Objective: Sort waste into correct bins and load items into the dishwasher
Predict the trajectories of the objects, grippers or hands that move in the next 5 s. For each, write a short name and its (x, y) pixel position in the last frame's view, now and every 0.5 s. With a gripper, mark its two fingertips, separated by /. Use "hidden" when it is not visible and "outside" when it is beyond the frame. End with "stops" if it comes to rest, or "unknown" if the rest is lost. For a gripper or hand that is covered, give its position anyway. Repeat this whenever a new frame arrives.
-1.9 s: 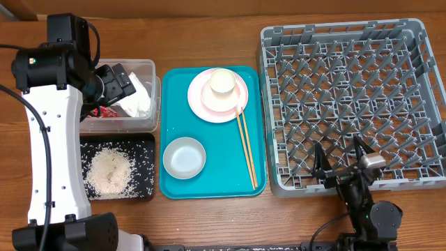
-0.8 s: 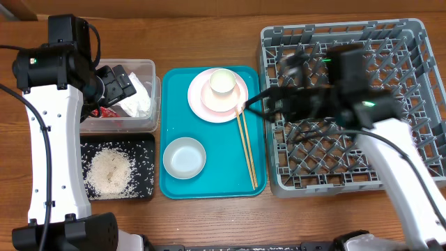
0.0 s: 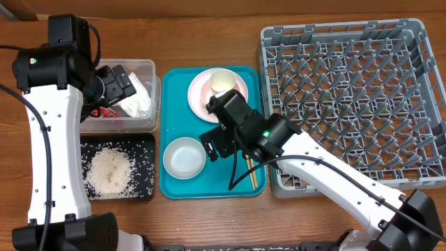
wooden chopstick: (245, 149) (245, 149) (245, 149) (245, 149) (245, 149) (245, 149) (245, 149) (245, 149) (252, 143) (270, 126) (287, 110)
robot's right gripper: (205, 145)/(235, 127) (219, 136)/(230, 131) (226, 139)/(236, 136) (230, 137)/(240, 134) (237, 139)/(246, 136) (238, 140)/(247, 138) (240, 143)/(246, 141) (242, 147)/(247, 145) (245, 148)/(246, 148) (244, 133)/(245, 133) (279, 103)/(279, 103)

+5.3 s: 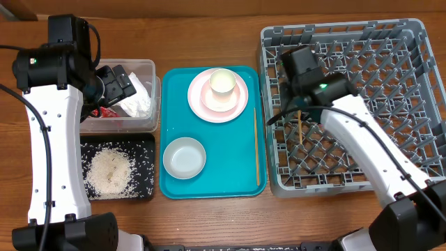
wooden chopstick: (298, 100) (301, 104) (301, 105) (297, 106) (292, 106) (289, 107) (287, 107) stops
robot's right gripper: (298, 95)/(298, 95) (304, 101)/(304, 101) (303, 103)/(304, 103) (296, 103)/(300, 102) (289, 105)/(295, 104) (271, 111)/(278, 111) (261, 116)/(269, 116) (257, 119)/(266, 117) (246, 104)/(256, 101) (236, 138)/(246, 136) (246, 149)/(255, 147)

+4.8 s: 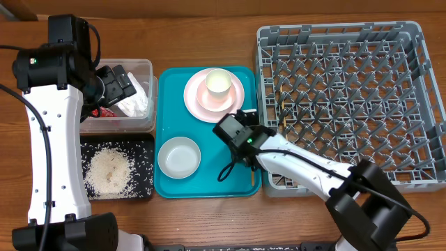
robot's right gripper: (247, 148)/(256, 147) (245, 148)/(255, 146) (245, 150)/(255, 148) (244, 145)/(251, 141) (246, 146)/(247, 145) (251, 154)/(251, 154) (253, 158)/(253, 158) (249, 160)/(249, 160) (256, 162)/(256, 162) (251, 169)/(251, 169) (257, 168)/(257, 168)

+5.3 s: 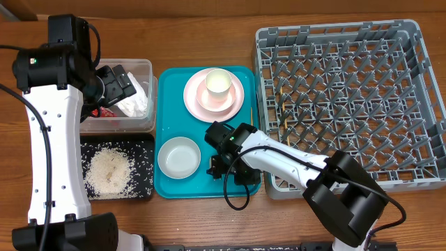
robot's right gripper: (251, 175)/(251, 175) (257, 170)/(257, 170) (254, 175)/(254, 175) (256, 178)/(256, 178) (256, 180)/(256, 180) (250, 177)/(250, 177) (227, 163)/(232, 154) (213, 177)/(236, 155) (240, 156)/(243, 155) (249, 155)/(255, 155) (249, 160)/(258, 159)

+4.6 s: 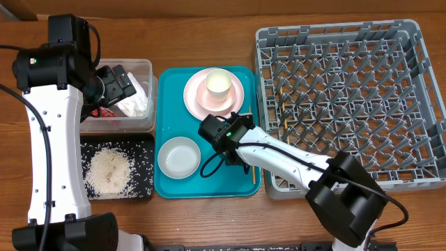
wooden chopstick: (252, 145) (252, 145) (251, 145) (250, 145) (247, 145) (245, 145) (246, 145) (248, 142) (249, 128) (253, 96) (289, 85)
robot's right gripper: (248, 155)/(254, 154) (248, 162)/(257, 161) (243, 166)/(257, 165) (233, 174)/(253, 168) (236, 170)/(247, 167) (243, 163)/(248, 162) (245, 161)/(248, 160) (248, 160)/(248, 160) (252, 144)/(252, 144) (258, 111)/(258, 111) (299, 101)/(299, 101)

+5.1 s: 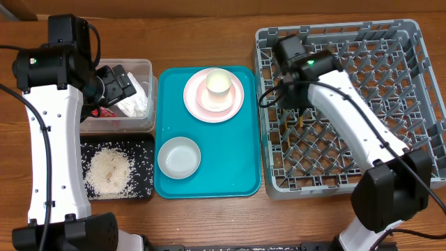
wooden chopstick: (296, 82) (296, 93) (297, 103) (297, 106) (296, 111) (295, 115) stops
robot's right gripper: (302, 101)/(302, 101) (303, 115)/(303, 115) (300, 121)/(301, 121) (301, 123)/(302, 123) (299, 123)/(304, 123) (292, 109)/(297, 108) (264, 65)/(272, 65) (213, 72)/(220, 69) (207, 89)/(215, 85) (205, 89)/(213, 85) (209, 94)/(215, 91)

